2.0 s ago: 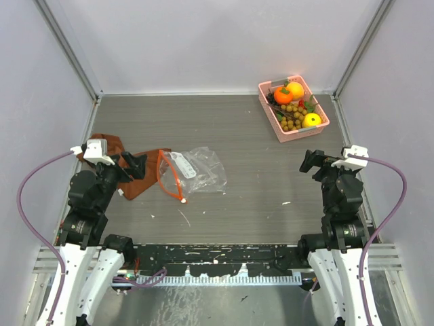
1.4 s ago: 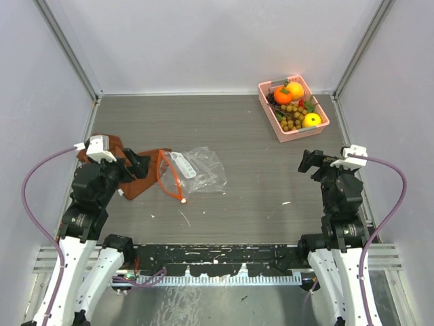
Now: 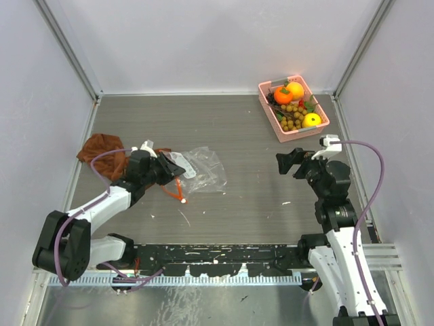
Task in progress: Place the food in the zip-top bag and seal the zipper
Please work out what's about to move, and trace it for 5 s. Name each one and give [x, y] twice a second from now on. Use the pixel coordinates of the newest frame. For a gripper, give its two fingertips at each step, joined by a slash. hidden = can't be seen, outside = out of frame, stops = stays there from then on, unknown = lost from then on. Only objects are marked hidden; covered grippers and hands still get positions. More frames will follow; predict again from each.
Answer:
clear zip-top bag with orange zipper: [192, 173] [191, 169] [189, 165] [190, 164] [191, 162] [192, 165] [187, 170] [186, 171] [185, 166] stops
robot's left gripper: [180, 173]/[184, 170] [182, 167]/[182, 167] [179, 162]/[180, 162] [179, 160]/[179, 160] [176, 162]/[176, 161] [167, 160]/[168, 160] [172, 162]/[172, 162] [178, 160]/[178, 160] [185, 153]/[185, 153] [191, 152]/[191, 151] [191, 153]/[192, 152]
robot's right gripper: [278, 154]/[300, 155] [253, 166]/[269, 167] [232, 176]/[242, 176] [221, 180]/[226, 180] [226, 177]/[226, 177] [238, 179]/[238, 179] [240, 176]/[242, 176] [218, 171]/[228, 164] [190, 175]/[206, 161] [187, 175]/[205, 161] [200, 167]/[201, 166]

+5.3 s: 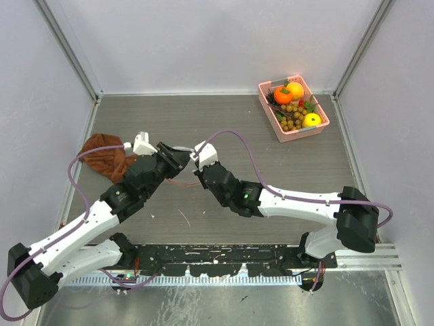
clear zip-top bag with orange zipper: [183, 166] [180, 167] [179, 168] [178, 165] [178, 159] [182, 159] [186, 162] [186, 162] [188, 162] [185, 161] [183, 160]
robot's left gripper: [186, 157]/[191, 152] [163, 168]/[171, 161] [165, 185]/[174, 177] [175, 183]/[181, 178] [173, 171]/[173, 171] [176, 158]/[177, 158] [178, 163]/[179, 163] [170, 159]/[172, 159] [176, 164]/[182, 165] [169, 159]/[170, 159] [174, 155]/[174, 155]
robot's right gripper: [201, 165]/[201, 165] [201, 166]/[202, 166] [201, 166]/[201, 166] [199, 167]/[200, 166] [197, 168]/[200, 167] [191, 151]/[207, 145] [199, 139]/[208, 136] [210, 148]/[211, 148] [213, 152]/[214, 152] [213, 152]/[214, 152] [200, 154]/[211, 153]

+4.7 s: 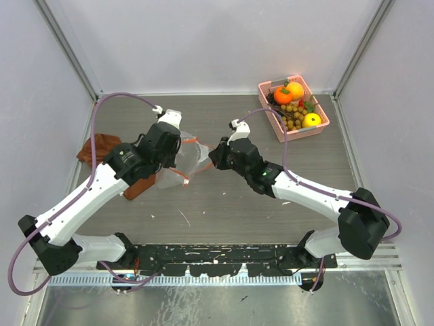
pink plastic basket: [293, 109] [293, 109] [293, 109] [293, 109] [293, 109] [293, 109] [293, 109] [292, 117] [288, 130] stops
deep orange fruit with green leaf: [283, 95] [283, 95] [283, 95] [283, 95] [283, 95] [283, 95] [283, 95] [280, 103] [279, 116] stops
yellow lemon: [312, 121] [312, 121] [312, 121] [312, 121] [312, 121] [312, 121] [312, 121] [312, 127] [305, 145] stops
yellow-orange round fruit: [295, 90] [295, 90] [295, 90] [295, 90] [295, 90] [295, 90] [295, 90] [292, 97] [292, 110] hidden hidden
bunch of brown longans: [292, 117] [292, 117] [292, 117] [292, 117] [292, 117] [292, 117] hidden hidden hidden [284, 140] [284, 140]
robot's left gripper: [169, 154]/[170, 154] [176, 155]/[177, 155] [173, 148]/[174, 148] [177, 150]/[178, 150] [182, 151]/[182, 152] [179, 151]/[180, 151] stops
robot's right gripper: [210, 154]/[212, 153] [195, 152]/[209, 151] [204, 156]/[213, 156] [198, 158]/[211, 157] [208, 148]/[225, 144] [252, 134]/[273, 134] [266, 123]/[287, 124] [263, 138]/[282, 140] [253, 152]/[271, 153] [260, 135]/[281, 134] [270, 119]/[291, 121]

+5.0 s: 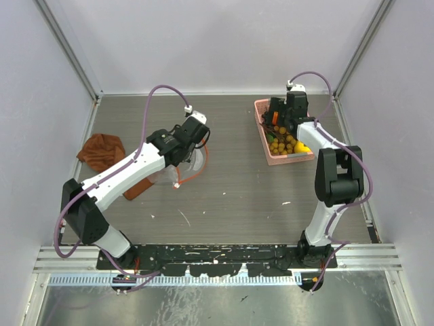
deep orange fruit with green leaf: [279, 117] [279, 117] [279, 116] [273, 117] [246, 135] [219, 149] [209, 154] [203, 159] [197, 163] [178, 173] [173, 175]
robot's left gripper: [178, 151]/[179, 152] [179, 152]/[179, 152] [180, 153]/[181, 153] [181, 153]/[181, 153] [182, 153]/[182, 154] [183, 154]/[183, 154] [184, 155]/[185, 155] stops
robot's right gripper: [270, 118]/[291, 120] [270, 115]/[289, 120] [270, 115]/[288, 119] [267, 118]/[287, 120] [237, 141]/[256, 137] [213, 158]/[228, 149] [199, 169]/[211, 158] [195, 168]/[208, 159] [193, 171]/[205, 161] [191, 171]/[204, 161] [206, 163]/[223, 152]

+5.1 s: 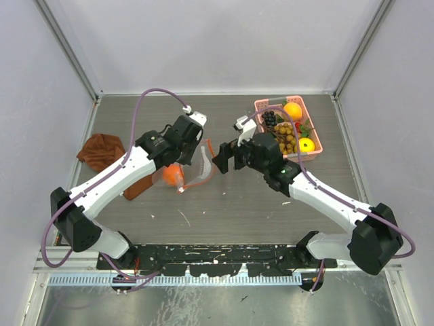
yellow lemon: [304, 146] [304, 146] hidden hidden hidden [303, 145] [304, 142] [298, 137] [264, 140] [228, 149] [208, 162]
robot's right gripper: [214, 158]/[233, 148] [261, 139]/[284, 138] [291, 141]/[312, 143] [298, 146]/[316, 147] [294, 147]/[315, 148] [294, 147]/[314, 147] [297, 140]/[318, 142] [286, 133]/[307, 136] [254, 140]/[275, 137] [221, 155]/[237, 146] [200, 170]/[212, 157]

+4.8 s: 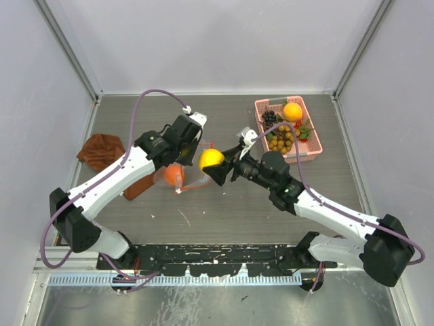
clear zip-top bag with orange zipper: [186, 168] [189, 168] [189, 168] [189, 169] [189, 170] [190, 169] [192, 168] [199, 167] [205, 165] [201, 161] [197, 160]
deep orange fruit with green leaf: [174, 175] [177, 177] [178, 179] [174, 179] [172, 179] [173, 179] [177, 181] [192, 187] [207, 189] [201, 182] [192, 179]
yellow lemon: [212, 160] [201, 166] [200, 164] [195, 172] [190, 179] [191, 179] [194, 178] [205, 179] [215, 178] [209, 171] [201, 169]
robot's left gripper: [188, 157]/[189, 157] [189, 157]/[190, 158] [190, 158]/[191, 158] [191, 159]/[192, 159] [191, 159]/[192, 159] [191, 159]/[192, 159] [189, 158]/[190, 158] [191, 171]/[192, 171] [182, 168]/[182, 168] [184, 168]/[185, 168] [173, 158]/[174, 159]
robot's right gripper: [205, 167]/[218, 154] [195, 173]/[208, 161] [193, 171]/[208, 159] [195, 170]/[212, 158] [209, 162]/[225, 155] [212, 173]/[221, 172] [213, 170]/[213, 170] [213, 161]/[213, 161] [225, 147]/[225, 147] [219, 146]/[219, 146] [223, 145]/[224, 144]

